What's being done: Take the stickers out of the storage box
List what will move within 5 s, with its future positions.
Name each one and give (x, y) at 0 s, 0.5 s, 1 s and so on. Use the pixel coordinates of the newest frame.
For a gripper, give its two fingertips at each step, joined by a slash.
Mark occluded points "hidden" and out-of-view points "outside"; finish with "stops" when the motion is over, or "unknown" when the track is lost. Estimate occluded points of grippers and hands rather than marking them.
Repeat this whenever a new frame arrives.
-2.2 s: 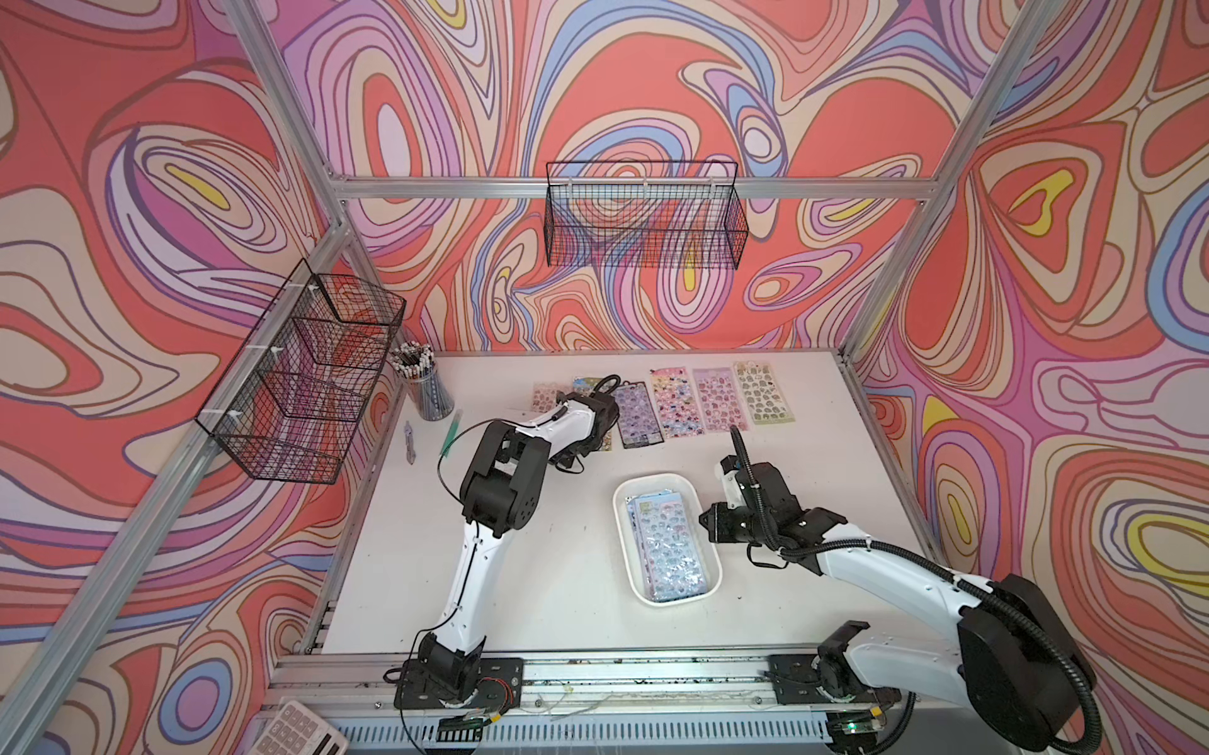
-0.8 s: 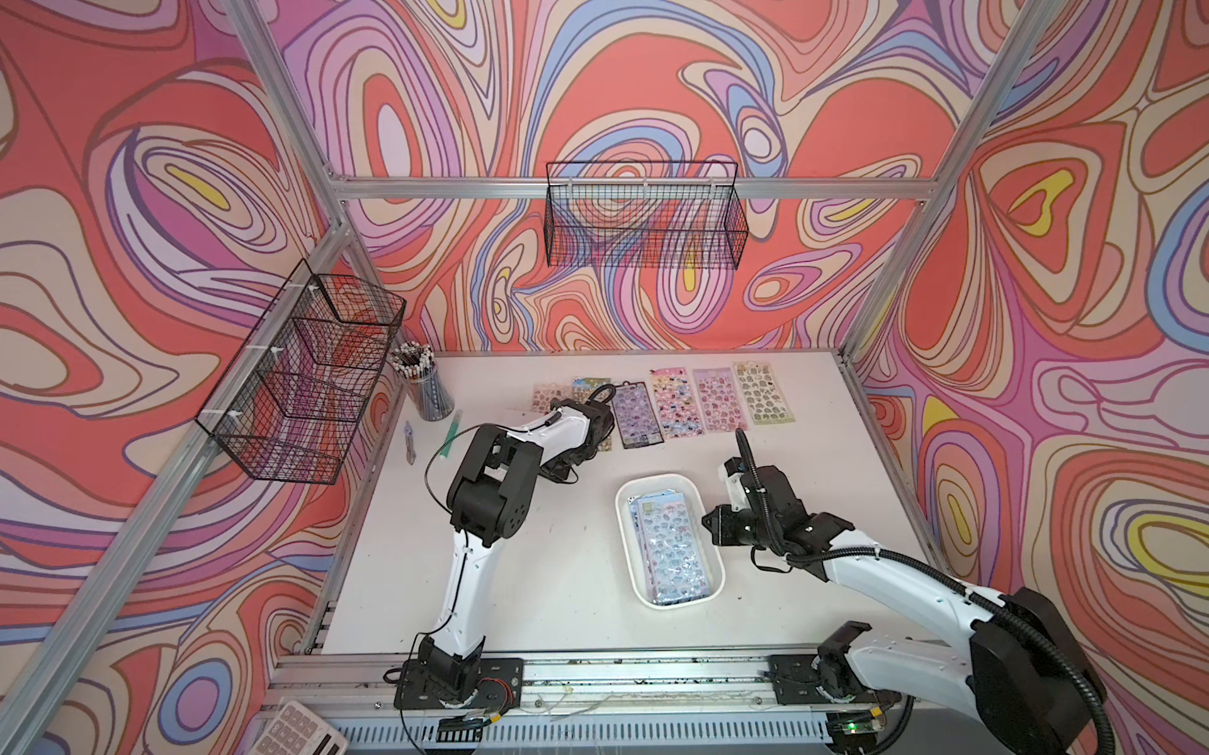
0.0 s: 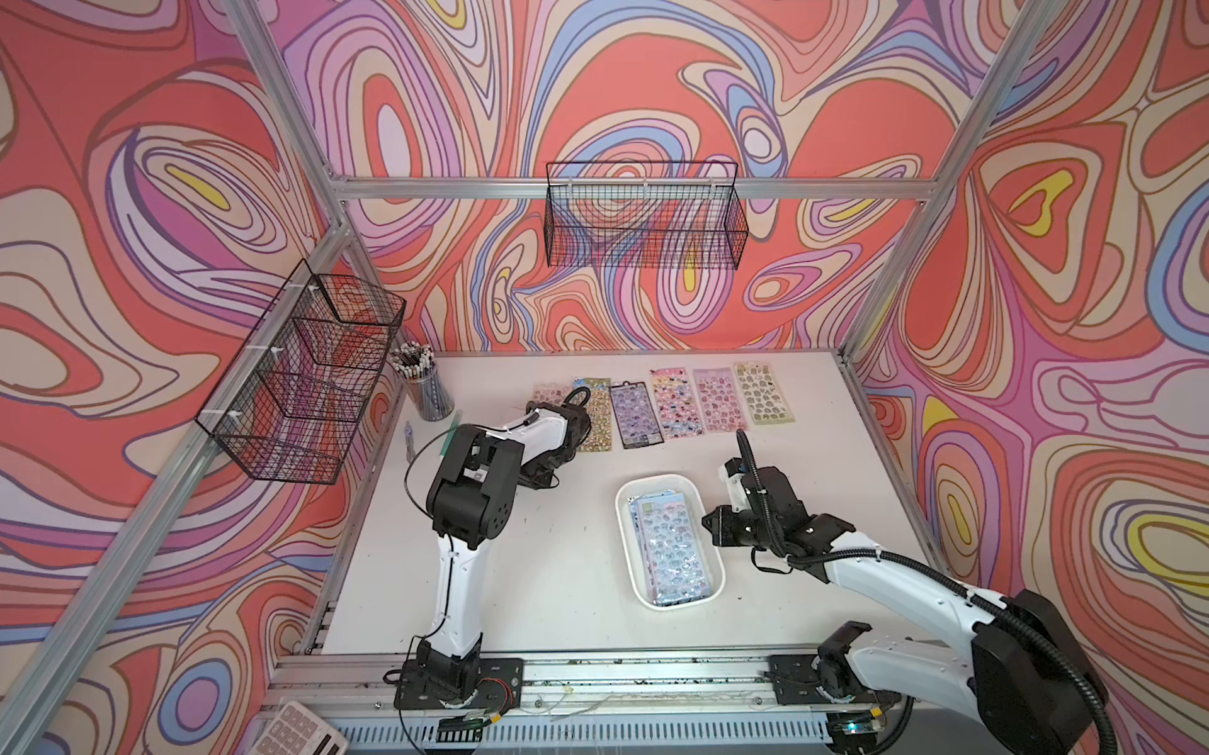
pink and blue sticker sheet: hidden hidden hidden (502, 453) (502, 453) (502, 453) (502, 453) (505, 454) (513, 455) (518, 456) (528, 449)
robot's left gripper: (502, 474)/(516, 481) (511, 477)/(512, 477) (514, 473)/(514, 473) (490, 442)/(508, 443) (485, 444)/(509, 439) (474, 435)/(499, 429) (480, 443)/(504, 436) (489, 443)/(511, 435) (501, 448)/(520, 439) (506, 450)/(525, 441) (496, 446)/(518, 437)
robot's right gripper: (704, 521)/(704, 521) (704, 521)/(704, 521) (702, 512)/(710, 512) (685, 479)/(706, 478) (613, 448)/(632, 449) (529, 470)/(548, 478) (524, 457)/(540, 469) (521, 453)/(536, 465) (521, 450)/(534, 460) (529, 459)/(532, 461) (541, 461)/(541, 461)

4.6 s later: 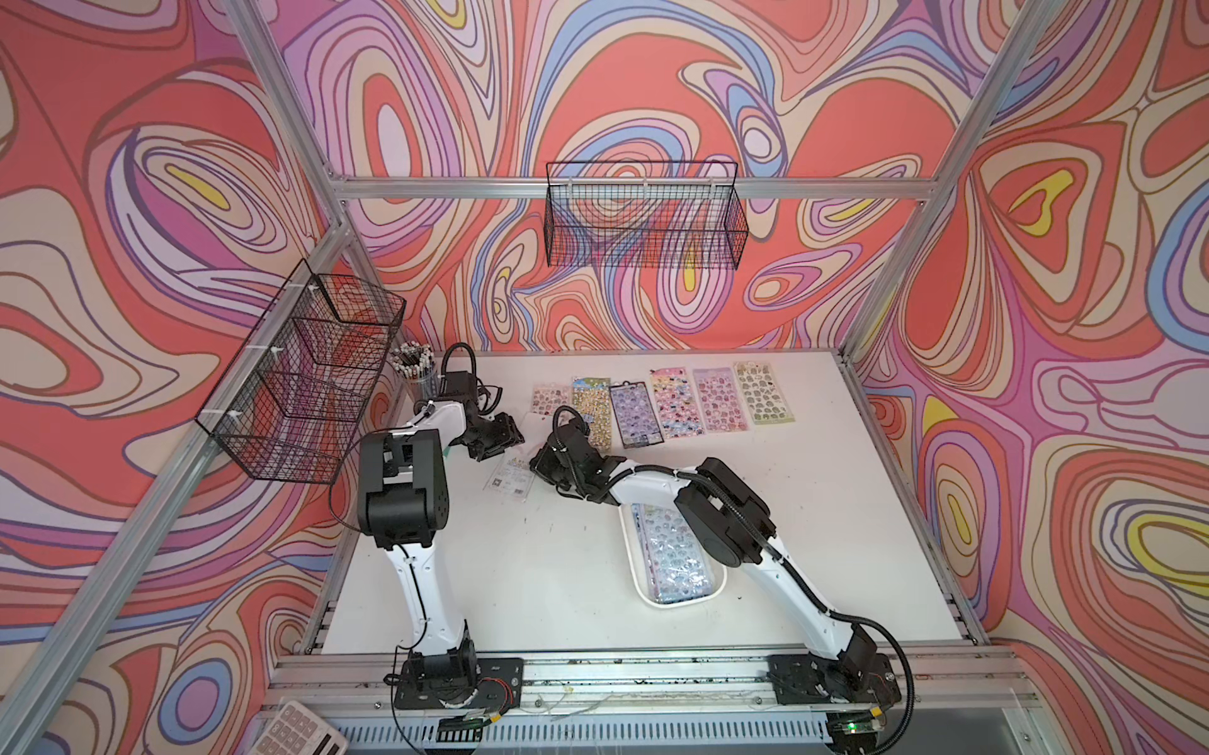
pink and blue sticker sheet: (518, 457) (531, 447) (563, 414) (592, 396) (600, 398) (601, 398) (616, 404) (572, 466) (547, 504) stops
robot's left gripper: (506, 450)/(525, 441) (489, 438)/(512, 429) (516, 444)/(544, 448) (573, 459)/(596, 474) (582, 437)/(599, 451) (590, 437)/(590, 437) (580, 439)/(580, 439) (536, 472)/(536, 472) (540, 547)/(540, 547) (534, 552)/(534, 552) (540, 539)/(540, 539)
robot's right gripper: (531, 461)/(531, 461) (541, 456)/(541, 456) (560, 428)/(560, 428) (594, 406)/(594, 406) (597, 411)/(597, 411) (597, 409)/(597, 409) (597, 396)/(609, 407) (632, 381)/(645, 390) (640, 404)/(654, 411) stops

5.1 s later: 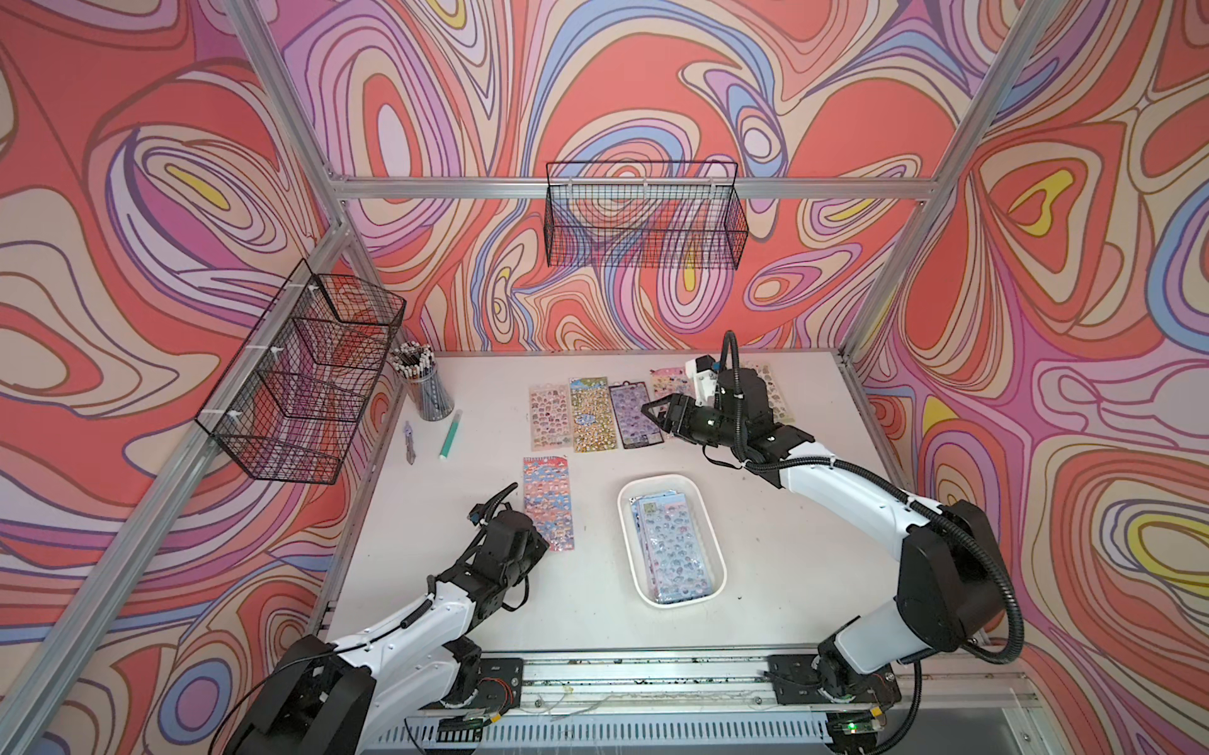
robot's left gripper: (539, 537)/(539, 537) (539, 539)/(549, 529) (523, 548)/(543, 530) (578, 522)/(601, 516) (622, 520)/(641, 517) (635, 522)/(645, 520) (624, 511)/(644, 510) (661, 523)/(682, 525) (655, 535)/(674, 536) stops
robot's right gripper: (643, 408)/(657, 414) (645, 407)/(659, 413) (648, 408)/(667, 415) (681, 455)/(707, 456) (709, 502)/(734, 502) (680, 521)/(706, 518) (691, 510)/(715, 508) (719, 533)/(737, 533) (719, 542)/(723, 542) stops

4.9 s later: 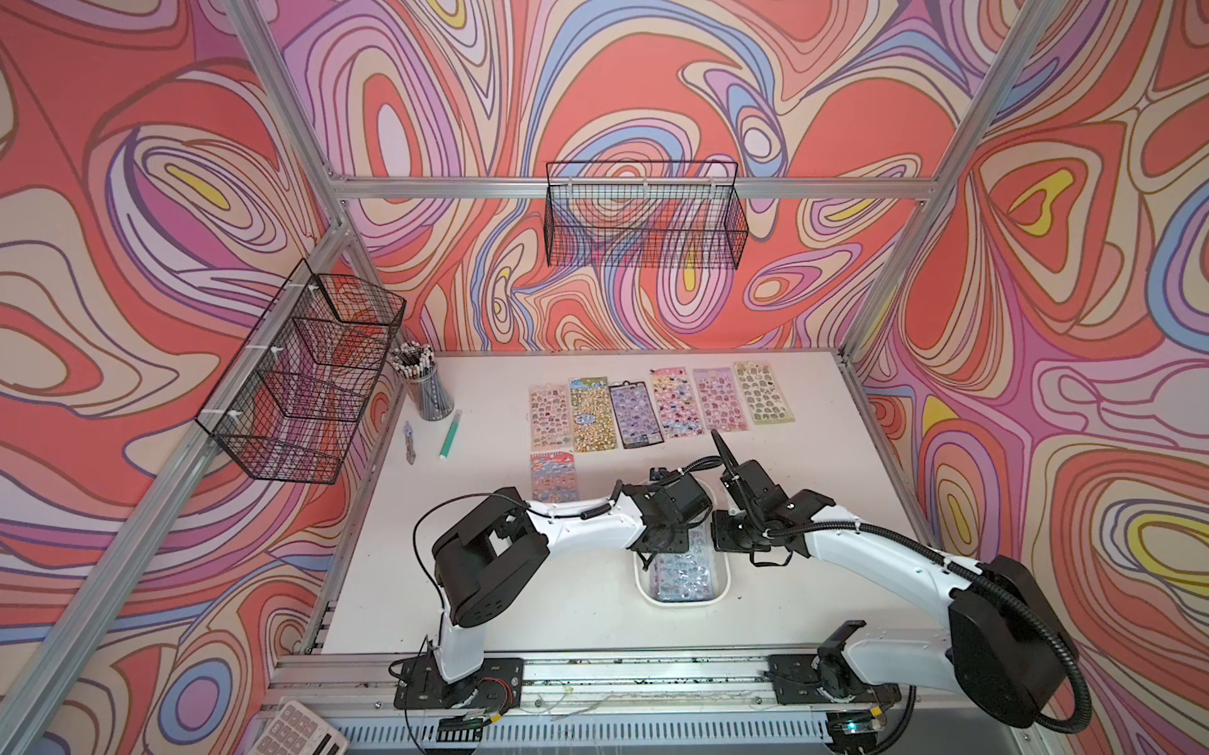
pale blue sticker sheet: (682, 545) (685, 544) (688, 543) (681, 527) (666, 492) (611, 462) (541, 437) (517, 412) (506, 416) (506, 425) (506, 427)
robot's left gripper: (655, 538)/(676, 539) (660, 540)/(678, 540) (666, 537)/(667, 537) (664, 530)/(664, 530) (664, 492)/(664, 492) (579, 453)/(579, 453) (523, 421)/(523, 421) (501, 401)/(501, 401) (488, 405)/(488, 405) (488, 409)/(492, 408) (471, 411)/(489, 408)

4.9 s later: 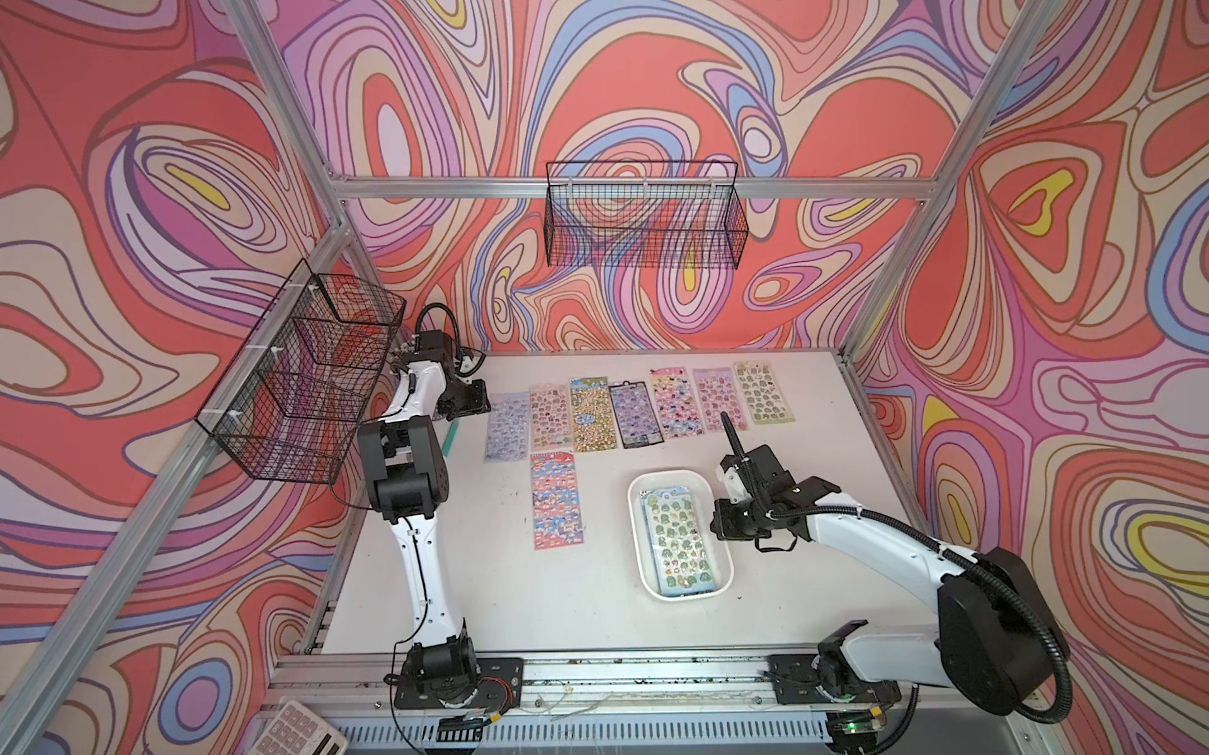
robot's left gripper: (476, 411)/(491, 408) (498, 358)/(519, 354) (635, 464)/(655, 469) (661, 530)/(682, 536) (649, 534)/(671, 540) (658, 534)/(672, 537) (652, 532)/(652, 532) (649, 529)/(657, 531) (654, 533)/(675, 537) (655, 532)/(678, 536) (650, 526)/(662, 528)

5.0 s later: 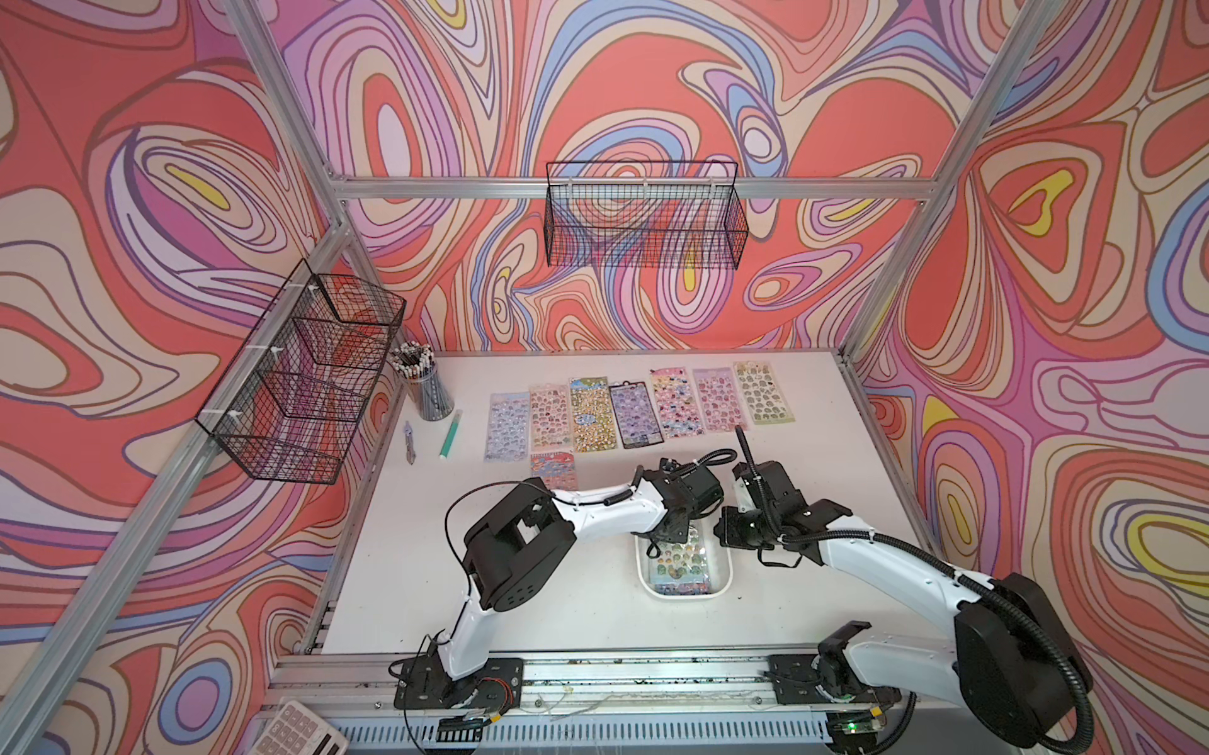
green sticker sheet: (680, 528) (681, 533) (682, 538) (681, 538) (681, 537) (682, 535) (682, 531) (676, 528) (668, 525) (670, 504) (619, 477)
robot's left gripper: (650, 526)/(662, 528) (649, 526)/(658, 528) (656, 526)/(673, 530) (648, 525)/(671, 530) (653, 530)/(673, 532) (652, 529)/(674, 530) (658, 526)/(665, 526) (660, 523)/(660, 523) (650, 515)/(650, 515) (660, 483)/(660, 483) (614, 453)/(614, 453)

